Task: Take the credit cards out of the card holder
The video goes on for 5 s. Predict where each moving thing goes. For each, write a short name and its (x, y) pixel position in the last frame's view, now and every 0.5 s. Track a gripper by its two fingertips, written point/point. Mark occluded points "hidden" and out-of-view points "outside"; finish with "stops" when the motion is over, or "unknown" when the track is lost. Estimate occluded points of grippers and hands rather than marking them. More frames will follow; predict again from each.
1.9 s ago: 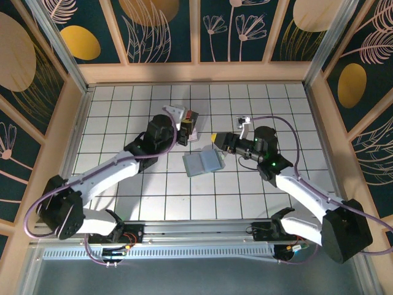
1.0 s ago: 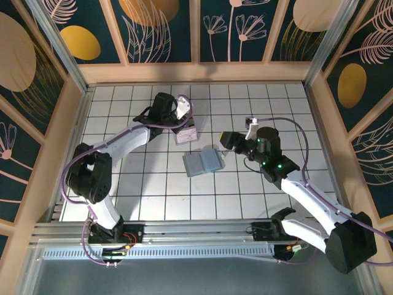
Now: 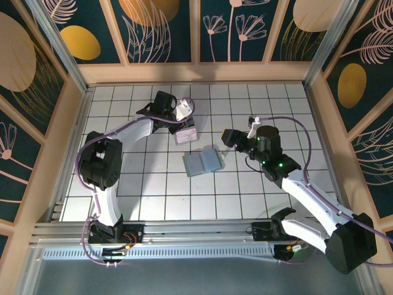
robot's left gripper: (183, 121)/(183, 122) (183, 122)/(183, 122) (184, 123)/(184, 124) (184, 123)/(184, 124) (182, 120)/(184, 124) (177, 110)/(182, 120) (160, 108)/(177, 118) (139, 122)/(162, 124) (127, 134)/(148, 130) stops
robot's right gripper: (224, 132)/(235, 135) (224, 132)/(235, 135) (223, 132)/(235, 135) (223, 132)/(235, 135) (223, 133)/(235, 136) (223, 133)/(234, 136) (210, 141)/(224, 142) (199, 151)/(213, 150) (191, 165)/(203, 162) (190, 168)/(202, 164) (192, 167)/(201, 164)

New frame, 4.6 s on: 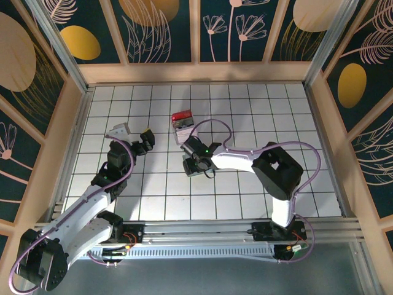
robot's left gripper: (125, 136)/(146, 130) (126, 135)/(147, 130) (126, 132)/(147, 126) (126, 131)/(147, 126) (125, 130)/(146, 125) (140, 136)/(163, 134) (164, 146)/(186, 149) (169, 153)/(191, 155) (167, 161)/(188, 162) (164, 161)/(185, 162) (164, 163)/(185, 163)
robot's right gripper: (190, 168)/(202, 164) (193, 167)/(200, 164) (194, 165)/(202, 163) (200, 163)/(208, 161) (206, 157)/(213, 155) (214, 157)/(220, 157) (224, 152)/(229, 152) (221, 147)/(224, 147) (208, 156)/(210, 156) (205, 160)/(207, 160) (202, 162)/(205, 162)

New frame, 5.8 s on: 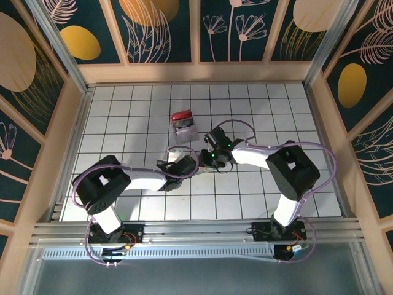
pale pink credit card: (196, 163) (197, 163) (197, 162) (199, 160) (202, 157) (210, 151) (209, 144) (206, 138) (202, 134) (199, 133) (193, 127)
robot's left gripper: (164, 163)/(185, 164) (164, 163)/(185, 164) (164, 163)/(185, 164) (165, 163)/(185, 163) (164, 162)/(185, 163) (163, 160)/(185, 160) (166, 147)/(187, 144) (187, 140)/(201, 138) (194, 137)/(201, 136) (195, 135)/(199, 135) (193, 132)/(193, 132)
robot's right gripper: (200, 164)/(204, 164) (198, 162)/(201, 162) (197, 161)/(199, 161) (200, 159)/(200, 159) (205, 156)/(205, 156) (211, 152)/(211, 152) (215, 147)/(215, 147) (210, 138)/(210, 138) (206, 137)/(206, 137) (204, 137)/(205, 137) (205, 139)/(208, 139)

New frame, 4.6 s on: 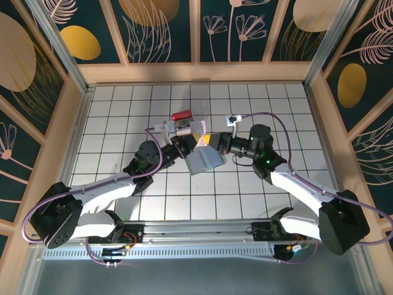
pale pink credit card: (199, 133) (191, 126) (184, 119) (187, 122) (186, 130) (186, 131) stops
robot's left gripper: (195, 134)/(198, 135) (192, 129)/(192, 129) (181, 120)/(181, 120) (185, 121)/(185, 121) (185, 129)/(185, 130) (185, 128)/(186, 128) (185, 131)/(185, 131) (185, 126)/(186, 130) (180, 114)/(186, 123) (156, 117)/(176, 126) (138, 140)/(158, 137)
robot's right gripper: (204, 137)/(205, 137) (205, 140)/(210, 140) (212, 136)/(226, 137) (223, 132)/(239, 136) (225, 131)/(241, 135) (225, 131)/(242, 136) (226, 131)/(242, 136) (226, 131)/(242, 136) (223, 137)/(238, 141) (202, 150)/(215, 149) (192, 164)/(205, 160)

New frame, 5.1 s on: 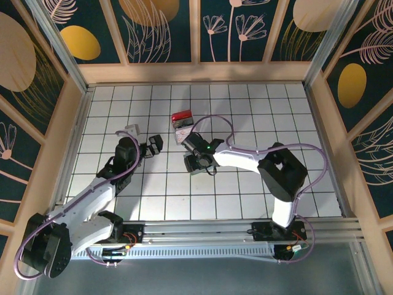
robot's left gripper: (137, 141)/(157, 136) (135, 142)/(155, 136) (135, 142)/(155, 136) (136, 141)/(156, 136) (139, 137)/(158, 133) (136, 135)/(157, 131) (136, 137)/(156, 133) (151, 144)/(173, 144) (161, 150)/(182, 152) (161, 154)/(182, 156) (160, 157)/(181, 158)
robot's right gripper: (191, 165)/(204, 161) (191, 167)/(204, 162) (193, 167)/(202, 163) (188, 169)/(196, 165) (189, 166)/(198, 162) (195, 161)/(204, 158) (203, 154)/(211, 153) (211, 158)/(216, 157) (209, 148)/(213, 148) (200, 150)/(202, 151) (197, 158)/(200, 158)

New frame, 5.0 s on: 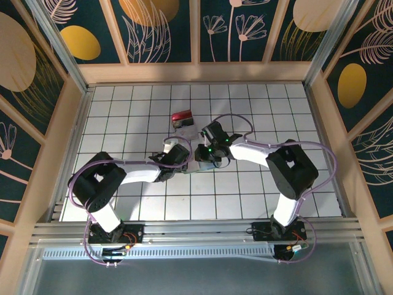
pale pink credit card: (192, 162) (192, 162) (192, 162) (192, 162) (192, 161) (192, 160) (195, 158) (199, 155) (203, 150) (204, 140) (202, 136)
robot's left gripper: (160, 157)/(181, 158) (160, 158)/(181, 159) (160, 158)/(181, 159) (160, 158)/(181, 159) (160, 158)/(180, 159) (160, 158)/(180, 159) (160, 158)/(180, 159) (158, 159)/(179, 160) (159, 149)/(181, 148) (177, 141)/(193, 140) (193, 136)/(203, 136)
robot's right gripper: (197, 158)/(200, 158) (196, 161)/(201, 161) (195, 161)/(199, 161) (194, 162)/(197, 163) (194, 160)/(196, 160) (196, 160)/(197, 160) (198, 158)/(198, 158) (204, 155)/(204, 155) (209, 151)/(209, 151) (210, 141)/(210, 141) (206, 138)/(206, 138)

